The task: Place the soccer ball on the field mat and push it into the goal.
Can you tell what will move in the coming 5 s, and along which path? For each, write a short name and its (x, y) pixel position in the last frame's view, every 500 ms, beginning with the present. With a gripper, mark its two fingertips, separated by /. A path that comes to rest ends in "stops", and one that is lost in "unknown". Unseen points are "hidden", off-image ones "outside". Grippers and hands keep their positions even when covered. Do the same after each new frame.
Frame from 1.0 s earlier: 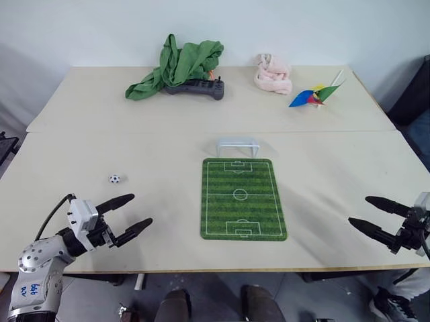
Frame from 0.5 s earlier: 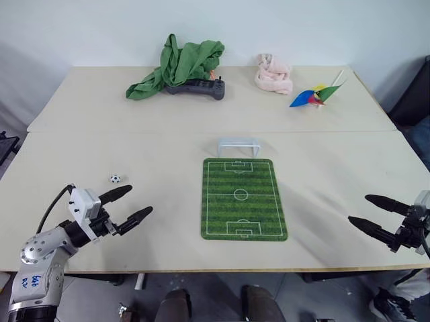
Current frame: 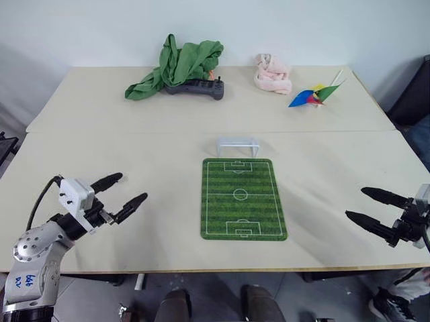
small black and white soccer ball: (115, 179) hidden (115, 179) (123, 181) (164, 188) (209, 203) (234, 219) (245, 226) (248, 226) stops
left gripper: (123, 174)/(147, 195) (88, 165)/(121, 168) (105, 172)/(130, 175) (126, 176)/(136, 178) (173, 181)/(181, 188) (220, 196)/(224, 208) (246, 214)/(249, 227) (256, 220)/(259, 233) (259, 220)/(261, 233) (258, 212)/(264, 243) (256, 206)/(262, 236)
right gripper: (361, 189)/(345, 212) (356, 187)/(340, 209) (356, 192)/(341, 214) (357, 191)/(342, 214) (354, 191)/(340, 217) (356, 206)/(342, 236) (369, 220)/(356, 252) (373, 227)/(361, 259) (374, 223)/(360, 256) (374, 221)/(360, 252) (375, 217)/(359, 248)

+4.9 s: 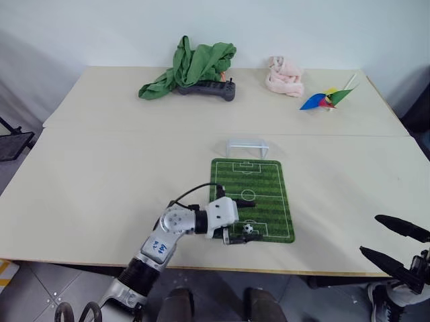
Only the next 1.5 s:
small black and white soccer ball: (249, 229) (250, 221) (251, 213) (246, 157)
left gripper: (256, 205)/(263, 237) (257, 211)/(261, 231) (257, 217)/(259, 225) (244, 179)/(246, 183)

